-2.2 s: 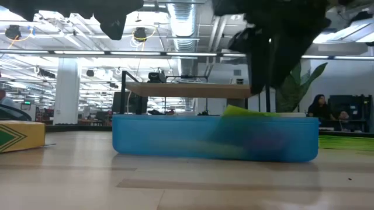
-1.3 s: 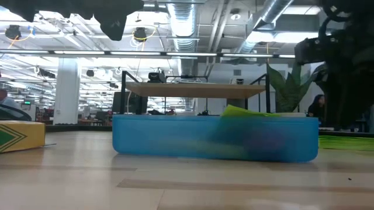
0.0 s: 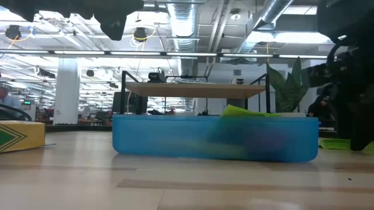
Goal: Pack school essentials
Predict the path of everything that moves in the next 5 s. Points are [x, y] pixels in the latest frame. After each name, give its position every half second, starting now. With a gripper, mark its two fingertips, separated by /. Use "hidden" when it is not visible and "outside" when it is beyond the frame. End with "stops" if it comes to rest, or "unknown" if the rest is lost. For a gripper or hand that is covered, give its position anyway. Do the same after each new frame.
green and white packet: [353, 145] [352, 141] [348, 132] [304, 97] [255, 71] [252, 101] [256, 131] stops
robot's left gripper: [142, 2]/outside [143, 4]/outside [143, 4]/outside [144, 6]/outside [145, 7]/outside [145, 7]/outside [145, 8]/[142, 1] [145, 8]/[142, 2] [144, 14]/[141, 7] [144, 34]/[141, 28] [107, 67]/[108, 64]
robot's right gripper: [361, 158]/[346, 149] [355, 150]/[354, 149] [349, 133]/[348, 133] [306, 90]/[305, 90] [260, 63]/[259, 64] [250, 94]/[248, 95] [266, 103]/[247, 106] outside/[210, 7] [223, 27]/[210, 43] outside/[213, 12] outside/[209, 14]

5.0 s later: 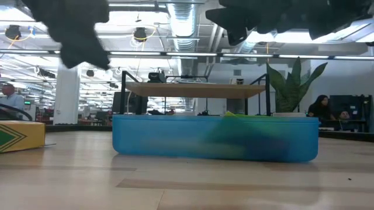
robot's left gripper: [107, 67]/[108, 64] [32, 93]/[33, 91] [14, 80]/[15, 79] [6, 100]/[7, 99] outside [6, 93]/[24, 71] outside outside outside outside outside
robot's right gripper: outside/[209, 14] outside/[208, 12] outside/[208, 11] outside/[208, 11] outside/[207, 13] [216, 4]/[206, 17] [216, 10]/[206, 22] [216, 9]/[206, 21] [216, 9]/[206, 22] [216, 9]/[206, 22] [215, 16]/[205, 28]

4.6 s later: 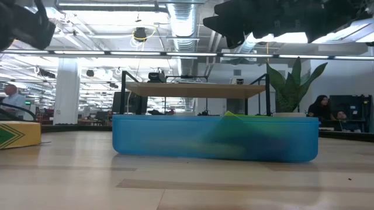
yellow and green crayon box: [12, 135] [12, 135] [12, 135] [11, 135] [8, 134] [5, 134] [5, 134] [6, 134] [9, 133] [24, 124] [74, 84]
robot's left gripper: outside outside outside/[10, 105] outside/[4, 117] outside outside outside outside outside outside/[1, 139] [45, 100]/[52, 97]
robot's right gripper: [216, 9]/[206, 22] [216, 18]/[206, 29] [216, 10]/[205, 23] [218, 14]/[207, 27] [218, 12]/[206, 25] [218, 12]/[206, 24] [218, 12]/[206, 24] [217, 10]/[206, 23] [218, 12]/[206, 24] [217, 11]/[206, 23] outside/[220, 4]

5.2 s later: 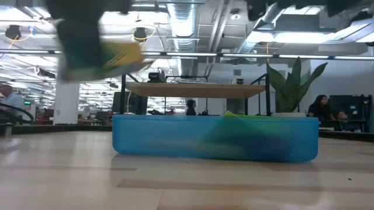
yellow and green crayon box: [103, 61] [130, 83] [158, 105] [180, 122] stops
robot's left gripper: [99, 76]/[103, 68] [180, 75]/[180, 64] [182, 100]/[177, 94] [195, 85]/[192, 74] [187, 32]/[183, 17] [179, 25]/[177, 11] [158, 29]/[153, 17] [127, 46]/[124, 36] [126, 69]/[126, 63] [127, 66]/[127, 59] [126, 58]/[126, 58]
robot's right gripper: outside outside outside outside outside/[254, 8] [244, 22]/[235, 33] [254, 22]/[247, 31] [259, 44]/[254, 51] [249, 79]/[247, 83] stops

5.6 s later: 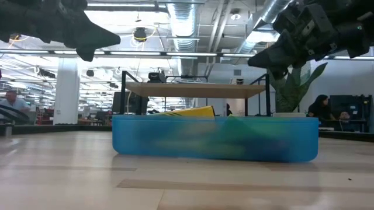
robot's left gripper: [119, 40]/[119, 39] [120, 39]/[120, 39] [119, 37]/[119, 37] [120, 39]/[119, 39] [120, 39]/[120, 39] [119, 46]/[119, 45] [121, 57]/[121, 57] [121, 57]/[121, 57] [121, 57]/[121, 57] [121, 56]/[120, 56] [123, 70]/[122, 68]
robot's right gripper: [249, 60]/[248, 62] [251, 56]/[250, 56] [249, 48]/[248, 50] [248, 49]/[248, 49] [248, 48]/[248, 50] [248, 54]/[248, 55] [251, 62]/[250, 63] [251, 62]/[250, 63] [251, 63]/[251, 64] [254, 76]/[254, 76] [259, 89]/[259, 89]

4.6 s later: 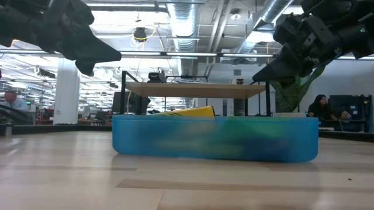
robot's left gripper: [121, 56]/[120, 56] [124, 73]/[124, 71] [133, 93]/[132, 91] [136, 94]/[136, 92] [132, 100]/[132, 99] [133, 117]/[133, 117] [138, 136]/[139, 136] [143, 137]/[143, 137] [143, 137]/[144, 136] [149, 131]/[150, 130] [147, 133]/[148, 133]
robot's right gripper: [254, 76]/[254, 77] [259, 88]/[259, 88] [275, 109]/[275, 109] [283, 117]/[283, 117] [287, 120]/[287, 120] [287, 138]/[287, 138] [276, 140]/[276, 140] [275, 141]/[275, 141] [274, 144]/[274, 144] [265, 139]/[265, 139] [260, 135]/[260, 135]

